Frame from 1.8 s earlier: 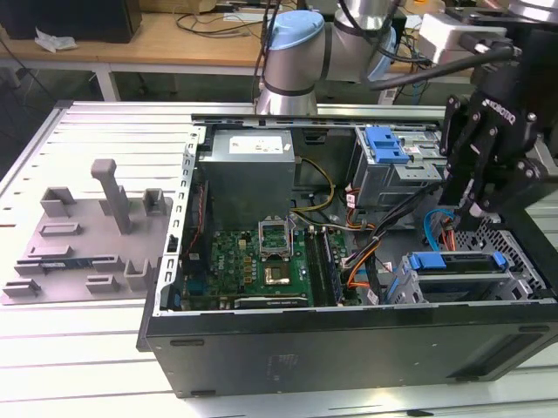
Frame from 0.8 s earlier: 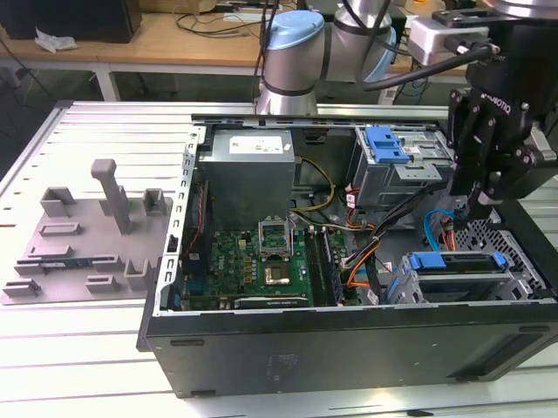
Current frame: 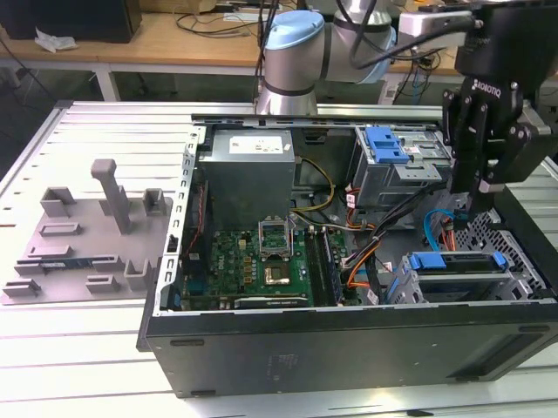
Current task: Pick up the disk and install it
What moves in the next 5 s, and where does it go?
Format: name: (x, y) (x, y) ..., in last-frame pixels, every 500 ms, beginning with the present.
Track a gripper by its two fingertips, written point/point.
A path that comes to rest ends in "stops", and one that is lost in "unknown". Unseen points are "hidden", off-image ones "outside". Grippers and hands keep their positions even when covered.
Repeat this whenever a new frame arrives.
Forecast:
gripper: (460, 192)/(478, 209) (458, 195)/(473, 212) (453, 196)/(467, 211) (455, 193)/(470, 206) (465, 191)/(482, 203) (466, 186)/(483, 196) (466, 189)/(482, 199) (467, 194)/(482, 204) (467, 199)/(481, 209) (465, 203)/(478, 213) (461, 206)/(474, 216)

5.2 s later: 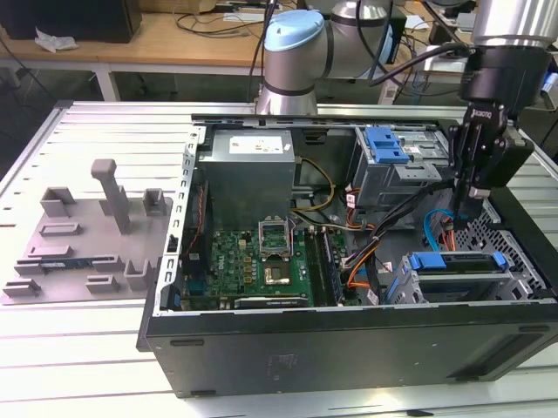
gripper: (460, 207)/(472, 217) (462, 211)/(469, 216) (461, 207)/(469, 212) (462, 206)/(469, 212) (462, 207)/(469, 212) (462, 207)/(468, 212) (464, 209)/(466, 211) (463, 209)/(465, 211) (465, 210)/(467, 212) (470, 218)/(473, 220) (475, 225)/(478, 227)

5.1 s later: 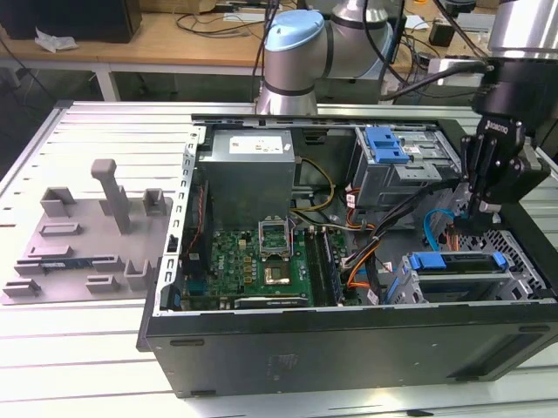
black SATA power connector: (466, 228) (465, 227) (466, 225) (468, 223) (473, 226) (479, 229) (483, 232) (484, 234) (486, 239) stops
gripper: (476, 225)/(478, 228) (473, 223)/(476, 226) (474, 219)/(477, 222) (477, 217)/(480, 220) (480, 222)/(483, 226) (484, 228)/(487, 231) (486, 231)/(488, 235) (485, 233)/(488, 237) (487, 237)/(490, 241) stops

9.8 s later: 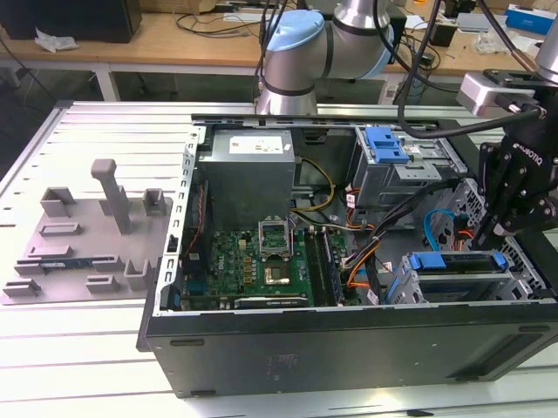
black SATA power connector: (484, 241) (483, 242) (482, 243) (482, 244) (482, 246) (481, 246) (481, 248) (480, 250) stops

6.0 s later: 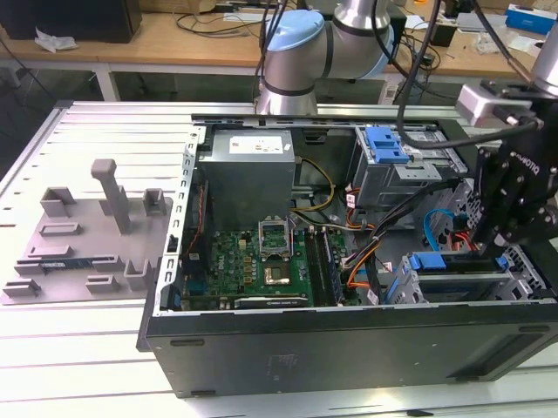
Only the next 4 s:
gripper: (481, 242)/(490, 254) (489, 232)/(498, 245) (489, 231)/(498, 244) (489, 231)/(498, 244) (489, 231)/(498, 244) (485, 221)/(494, 233) (470, 211)/(479, 222) (461, 210)/(469, 221) (458, 210)/(467, 221)

